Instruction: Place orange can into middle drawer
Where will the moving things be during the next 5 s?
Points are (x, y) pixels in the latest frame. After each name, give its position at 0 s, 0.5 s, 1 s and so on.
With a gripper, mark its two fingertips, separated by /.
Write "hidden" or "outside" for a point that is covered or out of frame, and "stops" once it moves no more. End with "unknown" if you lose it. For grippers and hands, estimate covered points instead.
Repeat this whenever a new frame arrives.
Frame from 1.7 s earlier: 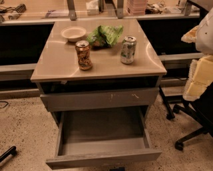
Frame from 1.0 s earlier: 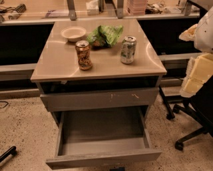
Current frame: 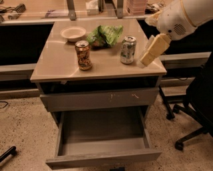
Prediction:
robot gripper: (139, 65)/(146, 20) (127, 62)/(136, 17) (118, 62)/(129, 19) (108, 63)/(120, 23) (98, 63)/(110, 27) (91, 64)/(103, 30) (86, 64)/(97, 31) (81, 63)/(92, 31) (80, 65)/(90, 33) (80, 69)/(89, 37) (81, 70)/(89, 39)

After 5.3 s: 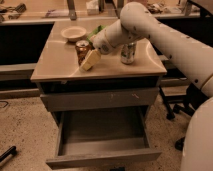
orange soda can: (84, 55) (84, 55) (84, 55) (83, 55) (82, 55) (78, 59) (76, 64) (76, 73) (79, 85) (83, 102) (85, 110)
robot gripper: (81, 70)/(90, 39) (81, 69)/(90, 39) (79, 67)/(84, 44) (79, 62)/(81, 51) (78, 61)/(80, 52) (74, 66)/(77, 55) (72, 72)/(75, 60) (72, 81)/(75, 69) (74, 94)/(77, 80) (78, 111)/(81, 98) (80, 120)/(82, 106)

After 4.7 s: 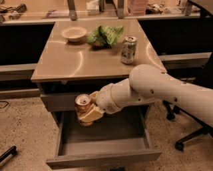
orange soda can: (85, 110) (85, 111) (88, 113) (94, 115) (97, 119) (99, 122) (100, 125) (103, 129) (103, 131) (103, 133) (103, 133)
robot gripper: (80, 119)/(82, 106) (80, 120)/(82, 107) (85, 122)/(86, 108) (91, 124)/(91, 111) (95, 127)/(95, 114) (97, 130)/(97, 117) (98, 132)/(98, 120) (100, 136)/(100, 124) (101, 138)/(100, 127) (101, 140)/(101, 128) (101, 140)/(101, 129)

